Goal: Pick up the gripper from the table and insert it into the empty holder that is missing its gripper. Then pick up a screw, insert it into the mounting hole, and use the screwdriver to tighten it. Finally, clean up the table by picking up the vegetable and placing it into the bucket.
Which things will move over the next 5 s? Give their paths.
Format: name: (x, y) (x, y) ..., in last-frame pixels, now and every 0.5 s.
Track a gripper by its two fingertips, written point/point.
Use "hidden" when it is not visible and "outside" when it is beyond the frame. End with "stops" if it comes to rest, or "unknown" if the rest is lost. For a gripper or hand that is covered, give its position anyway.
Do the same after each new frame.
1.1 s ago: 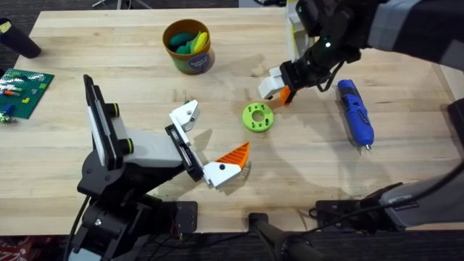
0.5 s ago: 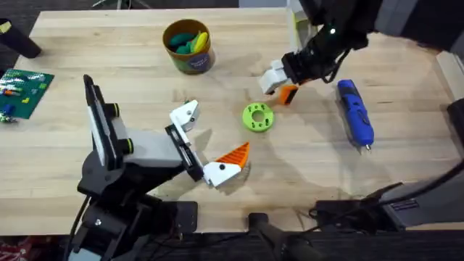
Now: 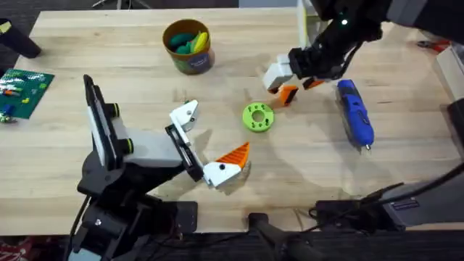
orange gripper finger with black pad: (288, 95) (288, 95) (288, 95) (288, 95) (288, 95) (289, 95) (289, 95) (288, 88) (286, 68) (283, 64) (281, 88)
robot's left gripper: (225, 111)/(249, 143) (225, 111)/(249, 143) (225, 111)/(249, 143) (225, 111)/(249, 143) (225, 111)/(249, 143) (225, 111)/(249, 143) (227, 113)/(250, 148) (233, 119)/(253, 158) stops
robot's right gripper: (274, 89)/(305, 86) (280, 87)/(312, 88) (281, 89)/(314, 86) (277, 94)/(307, 90) (283, 94)/(301, 91) (292, 92)/(292, 92) (292, 92)/(292, 92) (293, 90)/(293, 90) (294, 67)/(294, 67) (293, 53)/(293, 53) (289, 93)/(289, 93)

